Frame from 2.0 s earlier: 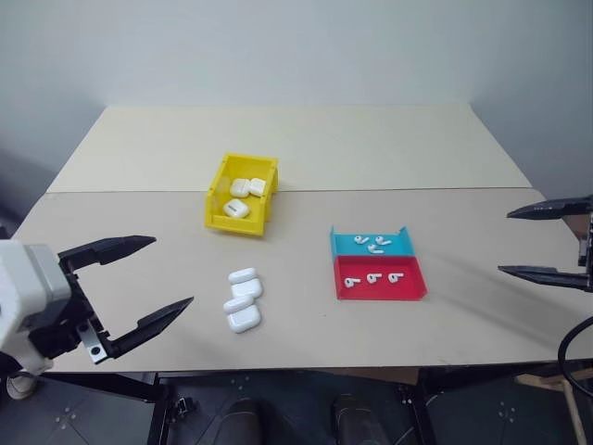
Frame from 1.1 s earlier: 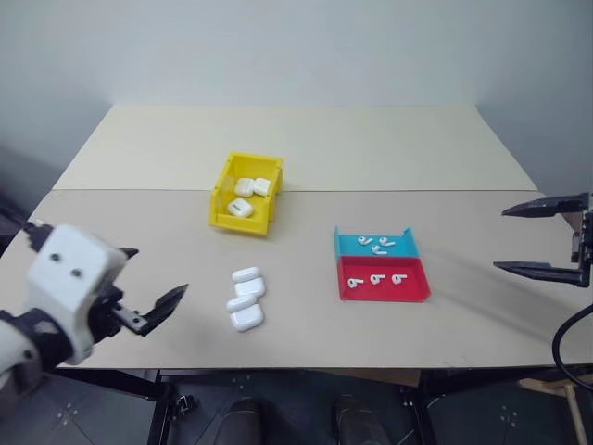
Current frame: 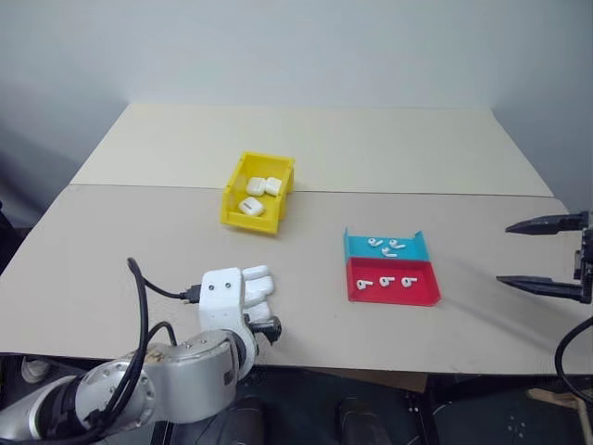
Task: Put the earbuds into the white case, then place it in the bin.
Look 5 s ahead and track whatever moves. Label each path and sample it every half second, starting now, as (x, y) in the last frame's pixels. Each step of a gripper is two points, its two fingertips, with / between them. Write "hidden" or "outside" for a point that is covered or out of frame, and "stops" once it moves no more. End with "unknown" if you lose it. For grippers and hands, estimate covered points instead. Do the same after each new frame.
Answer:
white earbud case: (254, 310) (254, 310) (254, 310) (252, 310) (249, 310) (246, 310) (244, 309) (241, 309) (238, 297) (228, 237) (218, 177)
left gripper: (222, 321)/(278, 324) (229, 315)/(281, 310) (229, 316)/(279, 308) (226, 316)/(275, 308) (223, 316)/(269, 308) (221, 316)/(264, 309) (223, 318)/(263, 310) (224, 319)/(260, 311) (223, 306)/(257, 301) (212, 240)/(247, 246) (200, 174)/(238, 191)
right gripper: (505, 230)/(496, 278) (508, 233)/(499, 281) (510, 237)/(500, 284) (509, 240)/(499, 287) (508, 243)/(496, 290) (506, 247)/(493, 293) (505, 250)/(492, 296) (505, 251)/(491, 297) (504, 251)/(490, 296) (500, 238)/(486, 285) (496, 226)/(482, 273)

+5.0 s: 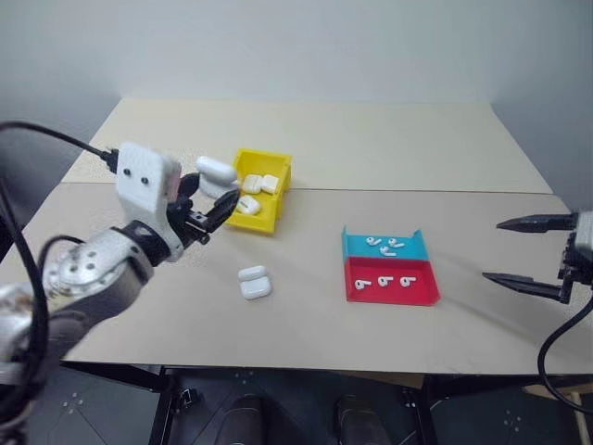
white earbud case: (218, 177) (257, 237) (283, 291) (278, 316) (280, 319) (281, 319) (283, 321) (286, 317) (288, 303) (294, 291) (305, 295)
white earbud: (407, 281) (407, 281) (403, 279) (401, 278) (402, 279) (402, 279) (402, 279) (399, 273) (395, 239) (376, 218) (324, 257)
left gripper: (200, 174)/(238, 191) (247, 223)/(278, 254) (281, 270)/(302, 312) (281, 293)/(294, 339) (283, 296)/(295, 342) (284, 296)/(297, 342) (286, 299)/(298, 345) (288, 295)/(300, 340) (292, 280)/(303, 327) (298, 268)/(308, 317) (305, 270)/(317, 322)
right gripper: (496, 226)/(482, 273) (436, 245)/(438, 296) (391, 258)/(401, 306) (395, 264)/(402, 294) (398, 269)/(404, 289) (399, 271)/(404, 287) (400, 273)/(404, 285) (397, 268)/(400, 278) (394, 231)/(394, 247) (373, 207)/(372, 229) (320, 247)/(321, 268)

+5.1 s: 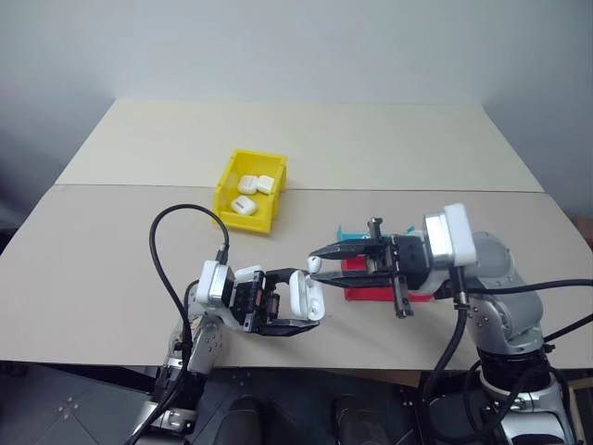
white earbud case: (307, 296) (307, 296) (309, 296) (309, 294) (310, 295) (310, 299) (305, 309) (304, 312) (307, 313) stops
white earbud: (314, 265) (311, 273) (314, 277) (314, 276) (314, 279) (314, 287) (310, 297) stops
left gripper: (307, 271)/(319, 323) (307, 271)/(320, 323) (309, 272)/(321, 323) (309, 271)/(322, 321) (310, 271)/(323, 322) (312, 275)/(323, 325) (310, 286)/(318, 335) (310, 288)/(318, 337) (313, 289)/(321, 337) stops
right gripper: (309, 255)/(310, 276) (307, 262)/(308, 283) (309, 268)/(309, 287) (309, 266)/(309, 287) (309, 268)/(309, 289) (315, 257)/(317, 287) (357, 213)/(357, 246) (370, 218)/(370, 241) (365, 226)/(368, 244) (363, 232)/(367, 246) (361, 232)/(365, 246)

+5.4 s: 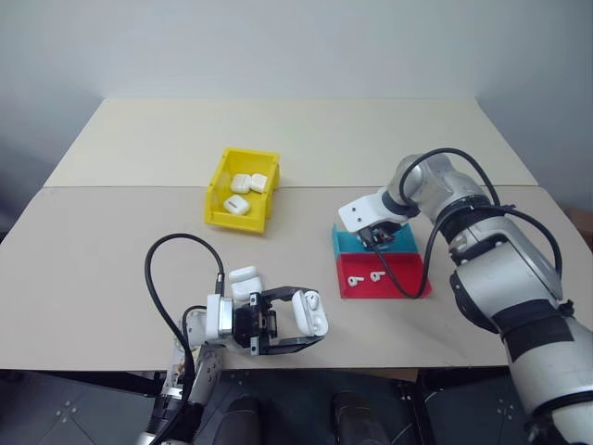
white earbud case: (310, 313) (310, 311) (310, 311) (310, 311) (313, 306) (316, 285) (331, 261) (333, 264) stops
white earbud: (313, 300) (313, 299) (313, 299) (313, 299) (315, 294) (320, 273) (335, 250) (337, 253) stops
white earbud: hidden hidden hidden hidden (351, 193) (411, 146) (386, 232) (351, 249) (341, 265) (341, 267) (344, 271)
left gripper: (314, 289)/(324, 337) (314, 287)/(324, 335) (314, 287)/(324, 335) (314, 287)/(324, 335) (316, 283)/(326, 330) (321, 261)/(330, 309) (332, 240)/(342, 288) (333, 243)/(343, 290) stops
right gripper: (359, 233)/(364, 246) (359, 235)/(362, 246) (359, 235)/(362, 245) (359, 235)/(362, 245) (348, 188)/(348, 199) (411, 131)/(409, 138) (388, 220)/(385, 234) (352, 240)/(349, 254) (342, 255)/(338, 267) (342, 258)/(338, 270) (351, 259)/(348, 272)

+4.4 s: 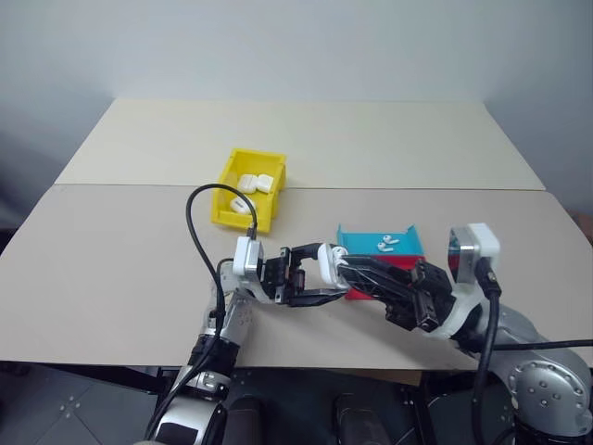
white earbud case: (334, 266) (335, 267) (339, 262) (354, 254) (365, 255) (373, 256) (371, 256) (344, 213) (308, 207) (273, 200) (268, 199)
white earbud: (339, 255) (340, 256) (343, 251) (357, 244) (368, 246) (376, 247) hidden hidden hidden hidden hidden
white earbud: (340, 266) (344, 271) (347, 270) (361, 263) (373, 265) (381, 265) hidden hidden hidden hidden hidden
left gripper: (334, 245)/(345, 293) (335, 247)/(346, 294) (338, 243)/(350, 287) (351, 235)/(362, 279) (362, 236)/(372, 281) (370, 236)/(378, 283) (367, 235)/(374, 280) (335, 195)/(354, 233) (297, 192)/(321, 214) (259, 189)/(288, 195) (241, 173)/(274, 179)
right gripper: (341, 257)/(337, 269) (346, 261)/(342, 273) (374, 250)/(371, 266) (382, 259)/(381, 267) (370, 268)/(369, 274) (359, 275)/(359, 280) (369, 273)/(368, 277) (419, 245)/(418, 249) (417, 242)/(416, 246) (416, 239)/(415, 243) (418, 245)/(416, 250)

